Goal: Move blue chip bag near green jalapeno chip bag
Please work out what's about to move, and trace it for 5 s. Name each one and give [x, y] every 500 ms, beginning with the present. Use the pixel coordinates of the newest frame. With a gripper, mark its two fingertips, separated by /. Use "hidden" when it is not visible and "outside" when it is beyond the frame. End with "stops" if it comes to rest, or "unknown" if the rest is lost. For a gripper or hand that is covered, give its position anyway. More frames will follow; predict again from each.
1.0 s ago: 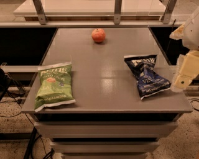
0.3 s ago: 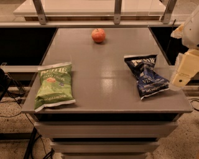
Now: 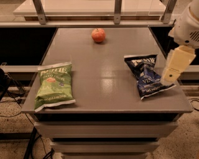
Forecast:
blue chip bag: [148, 76] [148, 76] [148, 77] [147, 78] [146, 78] [143, 75] [140, 71] [138, 69] [138, 69] [127, 71] [113, 72]
robot gripper: [166, 83]/[169, 35] [151, 78]/[160, 43] [143, 77]/[154, 52] [138, 79]/[152, 61] [132, 81]/[149, 70] [131, 76]/[143, 67] [130, 71]/[138, 65] [129, 68]/[135, 63] [129, 68]/[134, 63] [118, 70]/[123, 65] [104, 73]/[108, 67]

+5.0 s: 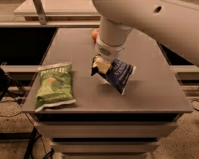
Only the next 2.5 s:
blue chip bag: [113, 72] [94, 74] [81, 72] [76, 71] [76, 68] [74, 73]
robot gripper: [104, 73]/[108, 67] [85, 75]/[87, 69] [71, 75]/[73, 69] [67, 73]/[68, 67] [67, 71]/[68, 65] [63, 78]/[67, 60]

